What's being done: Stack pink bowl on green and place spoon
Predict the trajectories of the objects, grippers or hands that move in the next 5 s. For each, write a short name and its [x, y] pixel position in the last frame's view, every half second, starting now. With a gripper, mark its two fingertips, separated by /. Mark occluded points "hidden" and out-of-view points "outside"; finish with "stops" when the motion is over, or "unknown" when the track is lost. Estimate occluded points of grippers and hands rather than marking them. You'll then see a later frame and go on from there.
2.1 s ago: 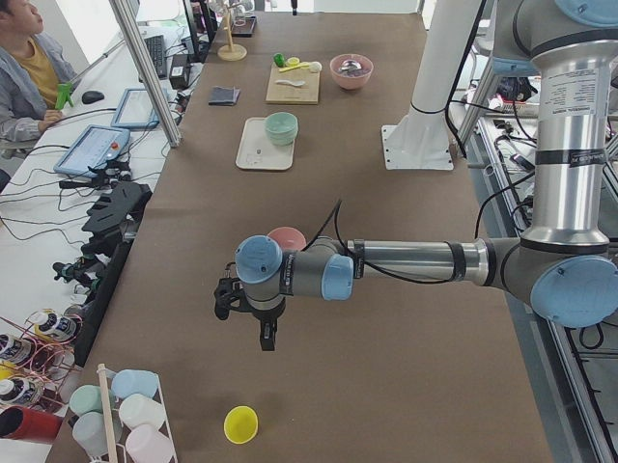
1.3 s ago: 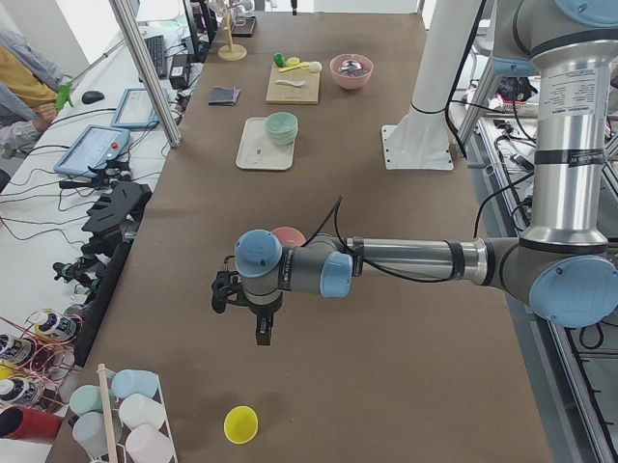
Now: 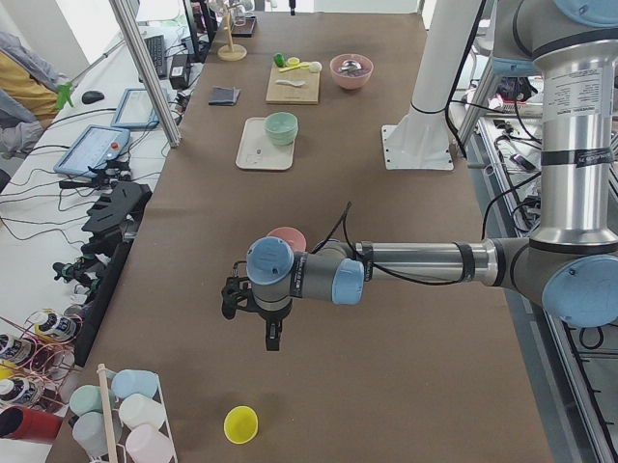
small pink bowl: [286, 245] [285, 246] [284, 247] [283, 246] [280, 235] [277, 224] [278, 170] [281, 120] [280, 105] [277, 109] [278, 111]
robot's left gripper: [275, 341]/[278, 306] [269, 322]/[272, 289] [266, 279]/[269, 251] [282, 266]/[284, 242] [283, 272]/[285, 254] [280, 251]/[280, 249] [278, 185]/[278, 184] [286, 129]/[286, 128] [281, 118]/[281, 117] [282, 123]/[282, 122] [282, 125]/[282, 124]
robot's right gripper: [295, 16]/[293, 7] [293, 23]/[290, 15] [292, 31]/[287, 23] [292, 37]/[286, 29] [292, 40]/[287, 33] [291, 41]/[286, 33] [287, 48]/[284, 40] [285, 67]/[285, 59] [288, 83]/[290, 74] [290, 87]/[292, 78] [291, 88]/[293, 79]

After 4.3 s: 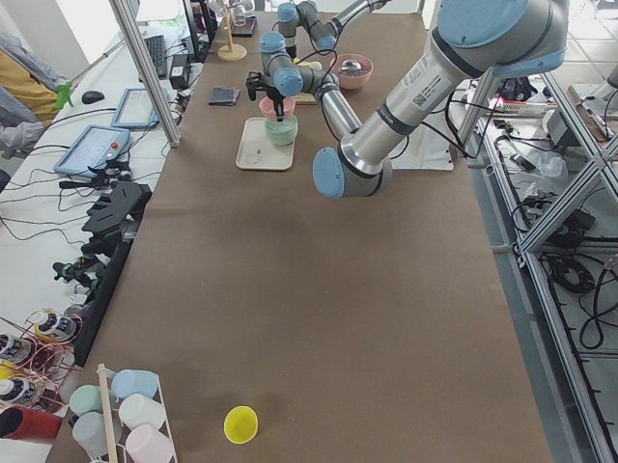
small pink bowl: [277, 108] [278, 110] [279, 112] [280, 118] [281, 123] [281, 123] [281, 123] [281, 123] hidden [281, 123] [281, 123]
robot's left gripper: [281, 121]/[280, 120] [283, 125]/[283, 124] [282, 125]/[282, 124] [281, 125]/[281, 123] [282, 128]/[281, 111] [282, 136]/[282, 116] [286, 167]/[288, 146] [287, 173]/[289, 152] [282, 179]/[284, 157] [273, 223]/[278, 198] [277, 283]/[287, 256]
robot's right gripper: [289, 86]/[292, 77] [291, 88]/[293, 79] [291, 88]/[293, 80] [291, 88]/[293, 81] [291, 86]/[291, 84] [283, 88]/[284, 86] [273, 104]/[275, 102] [273, 117]/[276, 114] [272, 113]/[279, 107] [271, 72]/[278, 64] [277, 34]/[279, 25]

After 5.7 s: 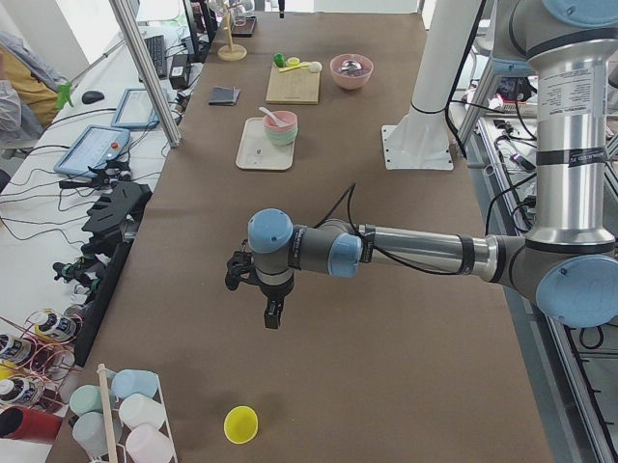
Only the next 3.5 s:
robot's left gripper: [276, 323]/[284, 291] [279, 336]/[283, 302] [279, 350]/[284, 314] [276, 347]/[281, 311] [271, 344]/[277, 309] [270, 341]/[274, 306] [270, 343]/[274, 307] [271, 346]/[275, 311]
robot's right gripper: [284, 18]/[283, 10] [284, 18]/[283, 10] [284, 18]/[282, 10] [286, 16]/[285, 8] [289, 17]/[288, 8] [294, 21]/[292, 13] stops

